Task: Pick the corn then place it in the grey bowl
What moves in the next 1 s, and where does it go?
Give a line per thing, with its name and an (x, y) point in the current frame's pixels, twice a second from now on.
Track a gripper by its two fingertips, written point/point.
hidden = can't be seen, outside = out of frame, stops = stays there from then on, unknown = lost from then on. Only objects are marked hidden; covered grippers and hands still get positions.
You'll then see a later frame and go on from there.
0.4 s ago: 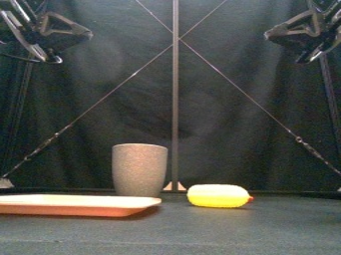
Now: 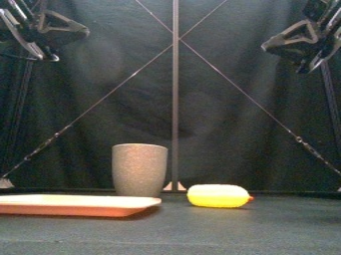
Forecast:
left gripper: (87, 32)/(87, 34) (88, 43)/(87, 44) (87, 45)/(87, 47)
right gripper: (263, 47)/(263, 48) (252, 88)/(254, 90) (228, 124)/(231, 147)

